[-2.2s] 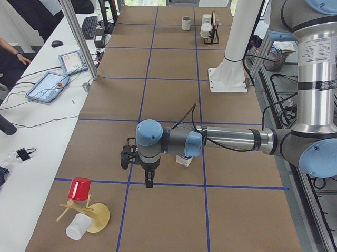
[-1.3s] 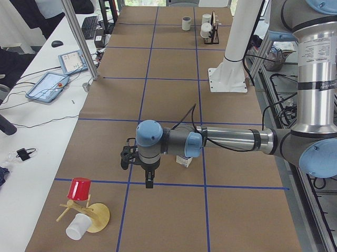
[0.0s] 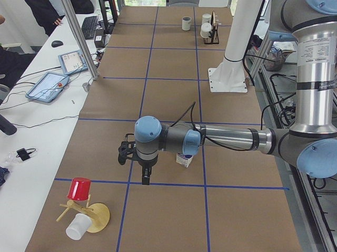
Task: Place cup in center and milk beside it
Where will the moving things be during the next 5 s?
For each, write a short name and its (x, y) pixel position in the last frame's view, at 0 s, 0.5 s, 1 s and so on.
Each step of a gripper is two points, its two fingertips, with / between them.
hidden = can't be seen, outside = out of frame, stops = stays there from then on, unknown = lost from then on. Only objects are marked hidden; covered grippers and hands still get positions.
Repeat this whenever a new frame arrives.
white mug: (186, 24) (186, 24) (186, 24) (186, 24) (186, 24) (186, 24) (186, 24) (186, 24) (178, 21) (166, 18) (155, 20)
robot's left gripper: (147, 182)/(149, 162) (147, 187)/(149, 168) (147, 188)/(149, 168) (147, 187)/(149, 168) (147, 188)/(149, 169) (147, 188)/(149, 169) (147, 188)/(149, 169) (146, 188)/(148, 169) (145, 187)/(147, 168) stops
robot's right gripper: (168, 3)/outside (170, 4)/(170, 0) (179, 6)/(179, 4) (185, 12)/(183, 8) (186, 17)/(184, 13) (187, 19)/(184, 16) (187, 20)/(184, 17) (186, 20)/(185, 19) (184, 20)/(184, 20) (168, 15)/(168, 15) (150, 17)/(150, 17)

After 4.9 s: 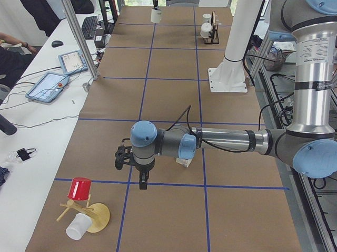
white mug: (156, 16) (152, 35) (149, 55) (146, 71) stops
robot's left gripper: (144, 186)/(146, 166) (144, 185)/(146, 166) (145, 186)/(147, 167) (145, 189)/(147, 170) (144, 191)/(146, 171) (145, 169)/(147, 150) (166, 147)/(169, 130) (181, 143)/(186, 128) (184, 144)/(189, 131) (182, 147)/(189, 134) (181, 150)/(188, 137)
robot's right gripper: (152, 14)/(152, 14) (148, 37)/(148, 36) (145, 60)/(145, 59) (147, 67)/(147, 66) (145, 66)/(145, 63) (143, 58)/(142, 51) (143, 43)/(144, 38) (144, 39)/(145, 33) stops

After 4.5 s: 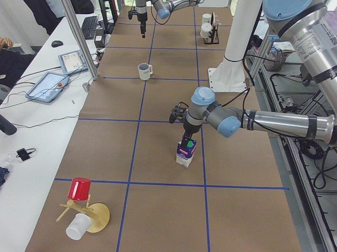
blue and white milk carton: (186, 152) (186, 152) (186, 152) (186, 152) (185, 151) (180, 140) (175, 128) (165, 111) (154, 93) (143, 76) (144, 75)
robot's left gripper: (182, 147)/(189, 134) (182, 150)/(188, 137) (181, 150)/(188, 137) (183, 152)/(190, 139) (186, 151)/(190, 142) (187, 143)/(190, 135) (172, 123)/(174, 115) (154, 93)/(156, 87) (145, 78)/(146, 72) (141, 72)/(141, 67) (142, 69)/(142, 64)

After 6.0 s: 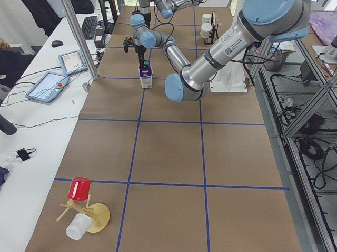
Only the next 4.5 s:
robot's left gripper: (143, 69)/(143, 61) (142, 65)/(141, 56) (148, 79)/(149, 68) (146, 106)/(145, 94) (137, 142)/(139, 129) (137, 175)/(138, 158) (144, 190)/(145, 170) stops
robot's right gripper: (148, 39)/(149, 33) (148, 38)/(149, 33) (147, 34)/(149, 29) (149, 24)/(150, 19) (153, 13)/(153, 8) (158, 7)/(159, 3) (164, 8)/(166, 4) (165, 6)/(167, 2) (164, 4)/outside (166, 3)/outside

